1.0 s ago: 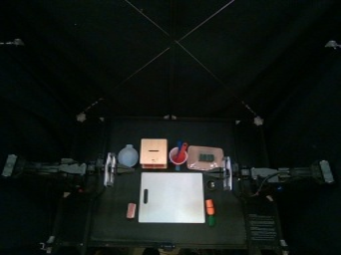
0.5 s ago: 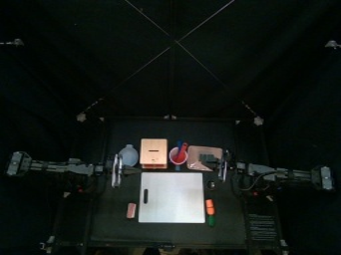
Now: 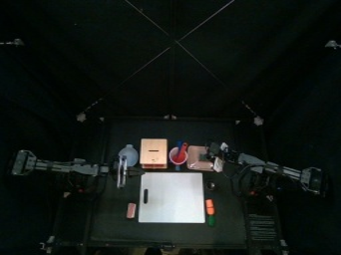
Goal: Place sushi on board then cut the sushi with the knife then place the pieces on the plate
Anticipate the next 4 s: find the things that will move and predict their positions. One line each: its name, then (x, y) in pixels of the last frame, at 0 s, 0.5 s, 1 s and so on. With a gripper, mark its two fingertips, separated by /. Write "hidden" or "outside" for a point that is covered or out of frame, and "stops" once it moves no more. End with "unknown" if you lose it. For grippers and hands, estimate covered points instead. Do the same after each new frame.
dark green sushi roll: (207, 158) (207, 158) (207, 158) (207, 158) (206, 158) (205, 160) (202, 164) (193, 174) (184, 184)
right gripper: (202, 156)/(200, 159) (202, 155)/(200, 161) (204, 154)/(201, 162) (205, 154)/(203, 162) (205, 155)/(203, 162) (203, 157)/(202, 164) (199, 161)/(200, 168) (191, 171)/(192, 178) (182, 181)/(184, 188)

